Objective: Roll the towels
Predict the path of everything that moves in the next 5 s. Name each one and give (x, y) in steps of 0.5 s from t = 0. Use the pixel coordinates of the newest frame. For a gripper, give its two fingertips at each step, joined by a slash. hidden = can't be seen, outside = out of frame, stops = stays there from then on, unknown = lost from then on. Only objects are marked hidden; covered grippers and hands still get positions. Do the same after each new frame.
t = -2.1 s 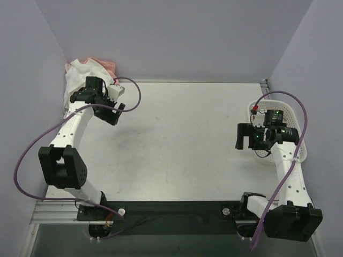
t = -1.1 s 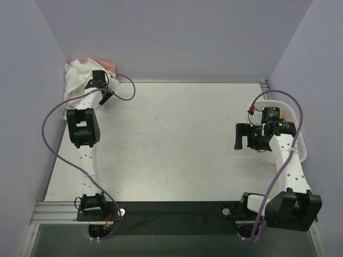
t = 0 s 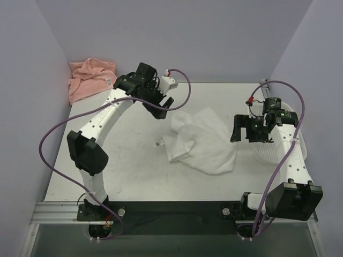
white towel: (204, 142) (208, 145) (209, 146) (210, 146) (212, 145) (212, 146) (213, 146) (210, 146) (193, 144) (180, 145) (172, 146)
robot's left gripper: (154, 106)/(165, 117) (147, 134)/(156, 139) (146, 133)/(156, 139) (147, 133)/(157, 139) (155, 132)/(163, 139) (178, 114)/(185, 126) (188, 117)/(196, 130) (189, 122)/(189, 123) (152, 115)/(152, 115) (130, 130)/(130, 130) (123, 130)/(123, 130)
robot's right gripper: (231, 141)/(248, 141) (214, 145)/(224, 142) (197, 138)/(202, 136) (202, 131)/(203, 131) (214, 113)/(214, 113) (209, 118)/(209, 119) (196, 118)/(196, 118) (194, 118)/(194, 118) (215, 113)/(223, 116) (209, 125)/(217, 124) (208, 126)/(213, 124)

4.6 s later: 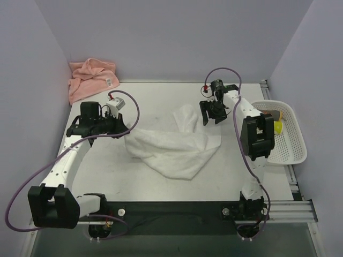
white towel: (177, 146) (170, 146) (164, 150) (158, 147) (158, 147) (158, 147) (157, 137) (151, 125) (143, 121) (153, 147) (157, 141)
robot's left gripper: (128, 130)/(129, 130) (119, 128)/(120, 128) (97, 125)/(98, 125) (94, 115)/(95, 115) (97, 117)/(97, 117) (97, 118)/(98, 118) (97, 117)/(98, 117) (77, 87)/(78, 87) (40, 99)/(41, 99) (69, 99)/(70, 99) (84, 114)/(85, 113)
robot's right gripper: (206, 125)/(215, 123) (213, 132)/(214, 132) (227, 156)/(227, 156) (226, 129)/(230, 126) (223, 131)/(229, 130) (223, 133)/(228, 132) (225, 134)/(225, 134) (245, 98)/(245, 98) (254, 114)/(254, 114) (253, 103)/(253, 103) (228, 105)/(228, 105)

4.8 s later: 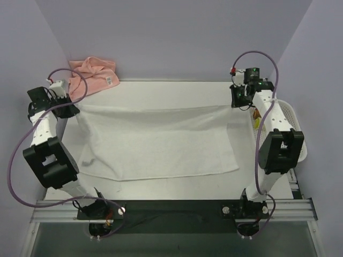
robot's left gripper: (77, 111)/(78, 111) (92, 107)/(92, 107) (75, 102)/(85, 102) (81, 147)/(86, 148) (79, 157)/(82, 158) (73, 163)/(75, 164) (67, 161)/(75, 162) (73, 112)/(81, 113) (72, 106)/(80, 106) (73, 107)/(81, 107) (77, 105)/(86, 105)
robot's right gripper: (234, 108)/(234, 108) (228, 105)/(228, 105) (228, 106)/(237, 104) (230, 149)/(232, 149) (228, 160)/(229, 160) (232, 163)/(232, 162) (225, 156)/(236, 149) (225, 110)/(232, 108) (220, 115)/(227, 114) (220, 115)/(226, 114) (218, 112)/(225, 112)

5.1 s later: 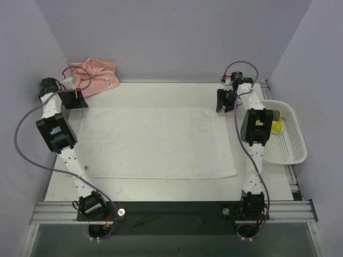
white towel: (154, 143) (154, 143) (154, 142) (158, 132) (159, 123) (158, 131) (160, 137) (159, 138) stops
robot's left gripper: (79, 107)/(88, 106) (84, 109)/(88, 108) (86, 107)/(87, 106) (86, 95)/(87, 94) (79, 90)/(80, 90) (76, 116)/(77, 116) (80, 136)/(81, 136) (73, 124)/(75, 124) (81, 150)/(82, 150) (82, 151)/(83, 151) (74, 145)/(79, 146)
robot's right gripper: (218, 111)/(224, 112) (220, 112)/(220, 112) (221, 110)/(221, 110) (228, 98)/(228, 98) (235, 89)/(235, 89) (236, 111)/(236, 111) (237, 123)/(237, 123) (242, 117)/(242, 117) (241, 142)/(241, 142) (241, 142)/(241, 142) (244, 145)/(249, 143)

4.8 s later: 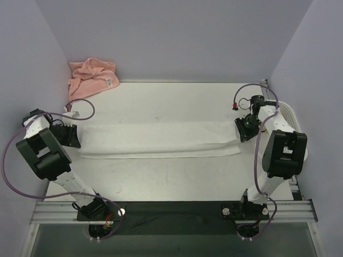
white towel: (160, 140) (159, 141) (159, 141) (158, 138) (158, 137) (159, 136) (159, 135) (159, 133) stops
robot's left gripper: (77, 146)/(80, 146) (76, 139)/(82, 142) (86, 145)/(91, 145) (78, 142)/(85, 143) (72, 132)/(82, 132) (82, 133)/(86, 133) (86, 130)/(86, 130) (82, 120)/(82, 120) (81, 122)/(85, 120) (81, 125)/(87, 123) (87, 124)/(87, 124)
robot's right gripper: (243, 142)/(245, 141) (242, 134)/(247, 132) (230, 141)/(234, 140) (226, 134)/(230, 132) (228, 132)/(232, 130) (229, 132)/(232, 130) (230, 132)/(233, 130) stops

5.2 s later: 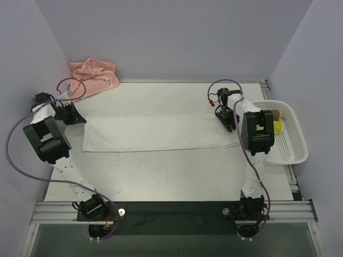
white towel: (160, 132) (160, 130) (161, 130) (161, 130) (159, 131) (151, 132) (151, 132) (154, 131) stops
robot's left gripper: (85, 121)/(85, 121) (84, 117)/(84, 117) (83, 119)/(87, 117) (91, 110)/(94, 110) (89, 122)/(91, 121) (81, 125)/(91, 122) (92, 124)/(100, 122) (93, 126)/(101, 124) (93, 124)/(102, 123) stops
robot's right gripper: (232, 131)/(234, 130) (232, 131)/(234, 130) (231, 131)/(234, 130) (228, 124)/(231, 122) (225, 127)/(229, 125) (226, 119)/(233, 120) (209, 108)/(211, 109) (208, 113)/(212, 115) (221, 111)/(230, 113) (225, 124)/(233, 125) (224, 127)/(230, 128)

